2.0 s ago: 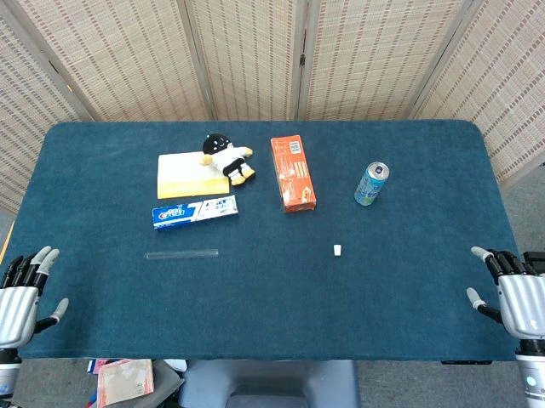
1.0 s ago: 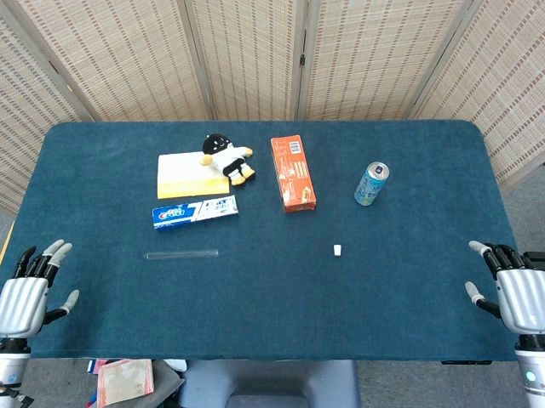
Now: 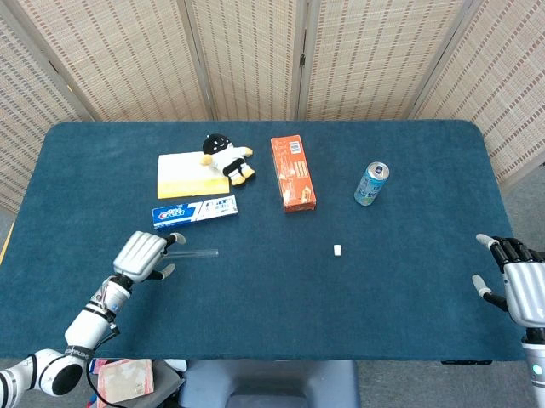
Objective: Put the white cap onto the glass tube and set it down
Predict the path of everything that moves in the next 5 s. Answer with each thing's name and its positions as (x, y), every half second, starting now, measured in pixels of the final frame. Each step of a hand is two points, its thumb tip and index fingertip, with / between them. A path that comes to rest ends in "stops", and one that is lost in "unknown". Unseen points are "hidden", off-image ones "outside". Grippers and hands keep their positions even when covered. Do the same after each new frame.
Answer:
clear glass tube: (181, 254) (181, 254) (181, 254) (181, 259) (180, 259) (180, 260) (170, 253) (165, 253) (165, 257) (165, 261) (165, 263)
left robot hand: (173, 266)/(183, 241) (186, 263)/(194, 242) (186, 264)/(192, 247) (187, 268)/(192, 253) (185, 266)/(189, 254) (185, 266)/(189, 254) (177, 260)/(181, 247) (174, 260)/(177, 248) (173, 264)/(176, 252) (174, 267)/(177, 256) (175, 269)/(177, 258)
right robot hand: (475, 277)/(479, 237) (477, 278)/(480, 238) (479, 280)/(482, 240) (479, 280)/(483, 241) (479, 280)/(484, 241) (481, 281)/(485, 241) (467, 269)/(466, 232) (421, 253)/(412, 223) (372, 242)/(359, 229) (352, 244)/(338, 240) (349, 248)/(337, 244)

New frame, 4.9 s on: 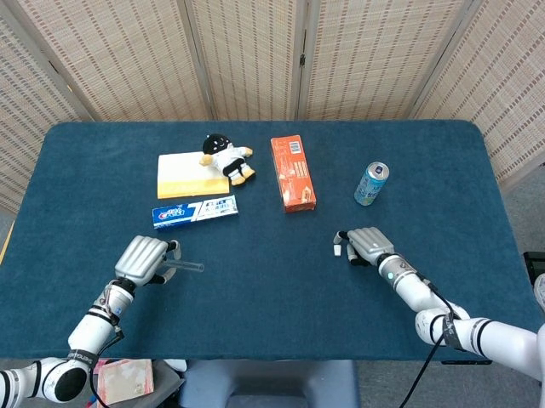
clear glass tube: (165, 263) (165, 263) (164, 263) (164, 266) (164, 267) (163, 270) (163, 271) (163, 271) (163, 271) (163, 267) (177, 260)
small white cap: (337, 250) (340, 255) (342, 258) (342, 258) (342, 258) (342, 258) (342, 258) (342, 258) (343, 258) (339, 255) (319, 243)
left robot hand: (175, 269)/(177, 258) (175, 269)/(177, 258) (173, 270)/(176, 258) (174, 272)/(177, 261) (174, 274)/(177, 263) (173, 277)/(177, 265) (173, 278)/(176, 266) (173, 278)/(176, 266) (173, 278)/(176, 266) (175, 273)/(177, 261) (189, 265)/(192, 253)
right robot hand: (349, 247)/(336, 242) (351, 254)/(337, 249) (359, 255)/(345, 247) (360, 256)/(347, 227) (360, 262)/(347, 228) (354, 265)/(345, 240) (348, 265)/(343, 249) (345, 264)/(340, 251) (343, 264)/(340, 252) (340, 261)/(337, 249) (321, 249)/(317, 236)

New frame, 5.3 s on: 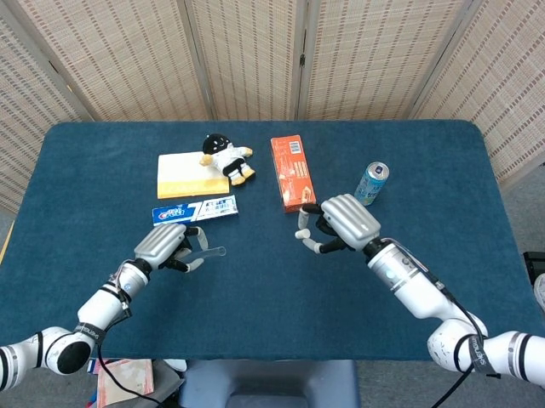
clear glass tube: (188, 257) (206, 257) (216, 262) (218, 265) stops
small white cap: (302, 234) (266, 243) (256, 249) (255, 251) (255, 252) (254, 253) (254, 254) stops
left robot hand: (202, 261)/(204, 247) (218, 260)/(221, 247) (227, 264)/(230, 251) (230, 267)/(233, 253) (230, 268)/(234, 255) stops
right robot hand: (305, 241)/(301, 227) (270, 251)/(265, 237) (260, 256)/(255, 242) (258, 258)/(253, 244) (258, 259)/(253, 246) (257, 260)/(253, 246) (256, 261)/(252, 247) stops

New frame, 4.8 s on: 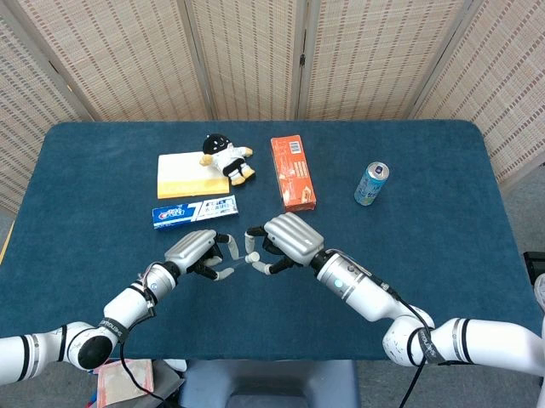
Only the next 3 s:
clear glass tube: (219, 269) (220, 268) (205, 258) (197, 251) (193, 249) (194, 244) (194, 244)
small white cap: (252, 258) (255, 256) (246, 259) (235, 257) (229, 257) (230, 251) (230, 250)
left robot hand: (232, 270)/(236, 258) (233, 270)/(236, 258) (218, 264)/(221, 252) (205, 258)/(208, 246) (197, 258)/(201, 245) (182, 257)/(189, 235) (135, 246)/(139, 221)
right robot hand: (255, 264)/(250, 251) (256, 263)/(252, 249) (269, 269)/(252, 235) (316, 262)/(303, 225) (351, 256)/(341, 219) (381, 255)/(374, 218) (422, 263)/(417, 229)

